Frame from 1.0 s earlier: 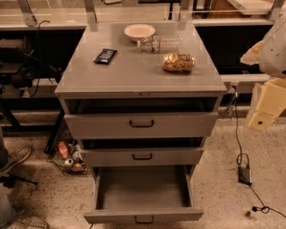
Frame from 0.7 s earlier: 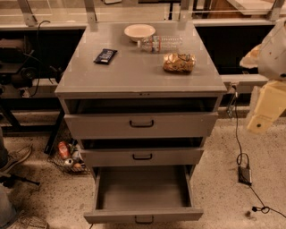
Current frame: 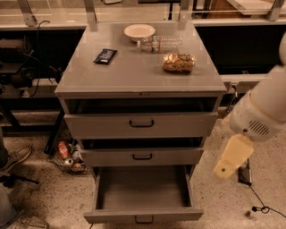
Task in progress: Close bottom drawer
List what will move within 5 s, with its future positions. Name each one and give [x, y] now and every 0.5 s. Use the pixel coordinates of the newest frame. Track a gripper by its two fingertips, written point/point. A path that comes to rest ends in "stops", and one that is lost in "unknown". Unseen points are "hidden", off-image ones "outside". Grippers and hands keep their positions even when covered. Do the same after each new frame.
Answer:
robot gripper with yellow fingers: [218, 177]/[222, 123] [212, 190]/[217, 136] [199, 201]/[204, 158] [180, 216]/[186, 190] [164, 227]/[169, 220] [163, 227]/[168, 223] [165, 227]/[170, 227] [166, 227]/[170, 227] [165, 227]/[169, 227] [168, 227]/[170, 224] [170, 221]/[169, 216]

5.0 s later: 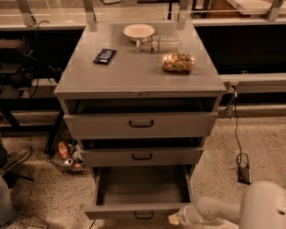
gray drawer with black handle: [143, 191] [143, 187] [143, 187] [142, 183] [143, 179] [143, 178] [143, 172] [143, 170] [143, 167] stops
robot gripper with yellow fingers: [170, 221]/[169, 216] [168, 216]/[167, 211] [168, 215]/[167, 210] [166, 209]/[164, 204] [164, 203]/[163, 198] [162, 200]/[161, 195] [160, 194]/[159, 190] [155, 188]/[155, 184] [154, 182]/[153, 179] [155, 182]/[154, 179] [166, 188]/[165, 184]

